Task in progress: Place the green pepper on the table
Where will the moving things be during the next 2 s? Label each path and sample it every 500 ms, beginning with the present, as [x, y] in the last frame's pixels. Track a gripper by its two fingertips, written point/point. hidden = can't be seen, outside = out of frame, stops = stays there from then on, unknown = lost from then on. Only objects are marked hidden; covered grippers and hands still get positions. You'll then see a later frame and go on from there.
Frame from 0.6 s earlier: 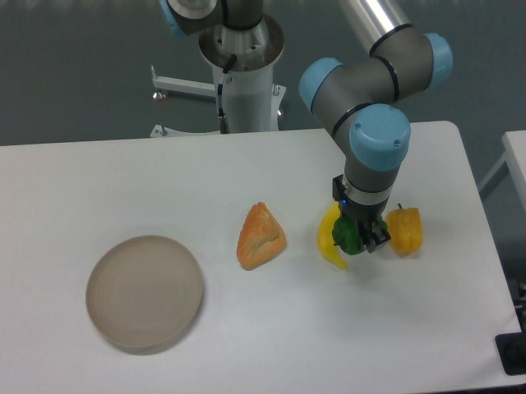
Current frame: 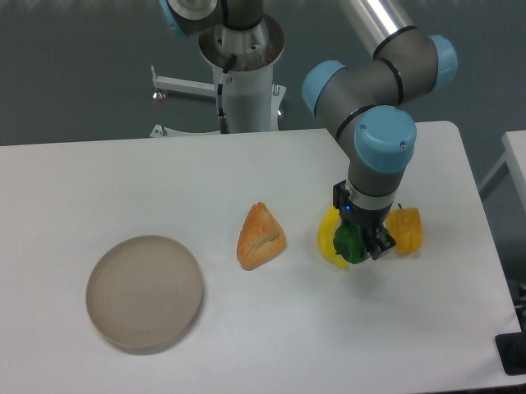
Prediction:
green pepper: [355, 244] [350, 278] [345, 313] [350, 319] [350, 319]
black robot gripper: [348, 230]/[374, 257] [339, 263]/[369, 291] [331, 297]/[364, 326] [325, 281]/[372, 317] [319, 223]/[358, 255]

